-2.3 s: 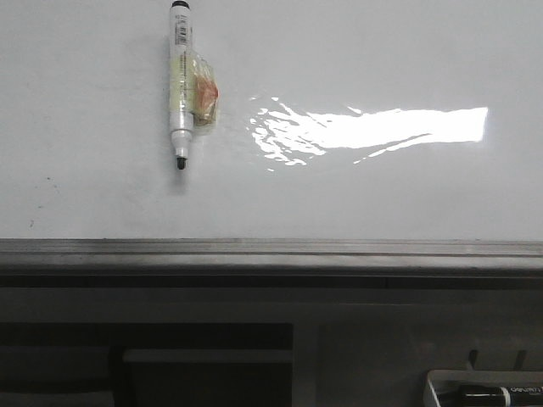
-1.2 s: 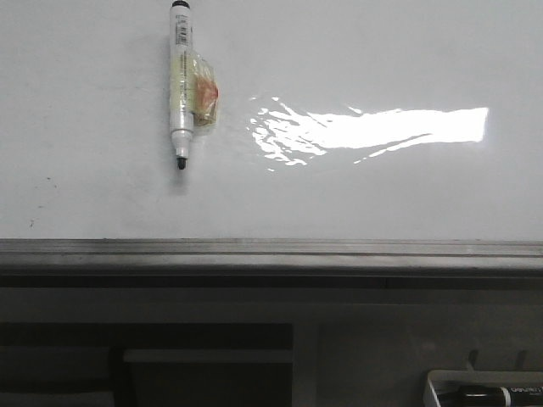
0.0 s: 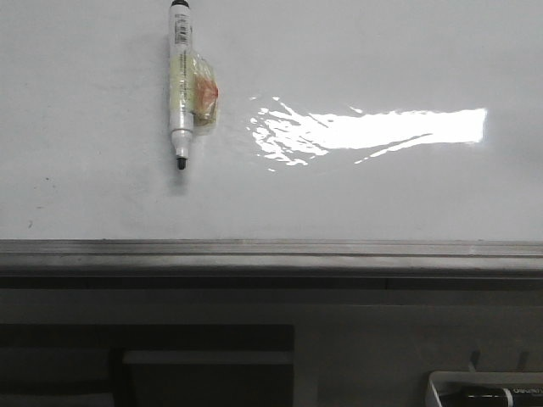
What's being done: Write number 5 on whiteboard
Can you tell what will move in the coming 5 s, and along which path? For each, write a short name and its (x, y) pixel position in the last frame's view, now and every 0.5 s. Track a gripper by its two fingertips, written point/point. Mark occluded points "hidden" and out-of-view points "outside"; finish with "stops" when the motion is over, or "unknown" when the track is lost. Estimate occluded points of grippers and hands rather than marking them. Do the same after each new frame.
white marker with taped red magnet: (184, 86) (184, 86) (186, 86) (199, 110) (232, 140) (267, 162) (267, 156) (265, 154) (258, 148) (249, 137) (276, 127)
left gripper: outside (153, 82)/(94, 110) (205, 134)/(147, 153) (189, 175)/(157, 170) (174, 223)/(166, 189) (167, 252)/(171, 199) (170, 244)/(173, 188) (171, 240)/(173, 183) (175, 238)/(175, 173) (173, 189)/(166, 98) (158, 125)/(146, 15)
right gripper: outside outside outside outside outside (404, 118)/(435, 93) (284, 148)/(320, 122) (217, 161)/(251, 140) (219, 147)/(247, 134) (207, 131)/(236, 121) (242, 120)/(267, 111)

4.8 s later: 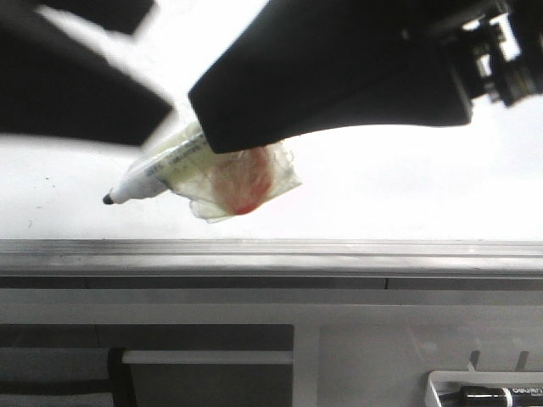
white marker with taped red magnet: (243, 134) (324, 117) (320, 24) (311, 36) (315, 49) (316, 71) (332, 98) (345, 123) (321, 112) (330, 36) (328, 39)
right gripper: (202, 124)/(232, 116) (302, 115)/(321, 103) (309, 8)/(324, 2) (300, 24)/(316, 19) (303, 37)/(319, 32) (302, 60)/(319, 53) (317, 87)/(335, 79) (331, 112)/(349, 103) (303, 101)/(323, 93) (317, 23)/(334, 18) (317, 27)/(334, 21)

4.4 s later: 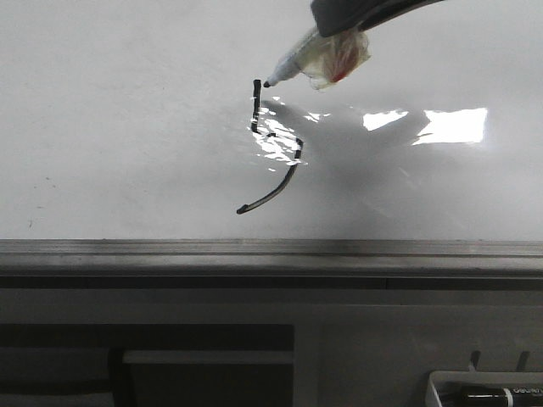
white marker with taped red magnet: (331, 36) (329, 38) (327, 41) (394, 37) (297, 12) (243, 29) (242, 99) (226, 93) (173, 70) stops
left gripper: outside outside outside outside outside (0, 34)/(10, 3) (61, 137)/(86, 76) (132, 172)/(148, 103) (138, 163)/(123, 76) (142, 151)/(123, 72) (138, 154)/(119, 72)
right gripper: (317, 22)/(334, 17) (317, 26)/(334, 20) (317, 31)/(333, 24) (384, 23)/(400, 19) outside (205, 31)/(238, 17) (213, 99)/(245, 78) (195, 92)/(227, 74) (130, 63)/(170, 47) (130, 58)/(170, 42) (127, 58)/(167, 44)

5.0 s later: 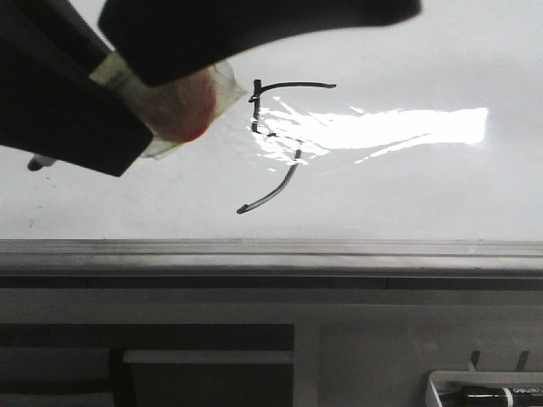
white marker with taped red magnet: (170, 68) (167, 49) (164, 31) (165, 54) (175, 74) (177, 86) stops
left gripper: (138, 154)/(119, 72) (158, 117)/(132, 72) (178, 80)/(146, 72) (185, 91)/(148, 90) (202, 103)/(154, 105) (216, 100)/(157, 109) outside outside outside outside outside

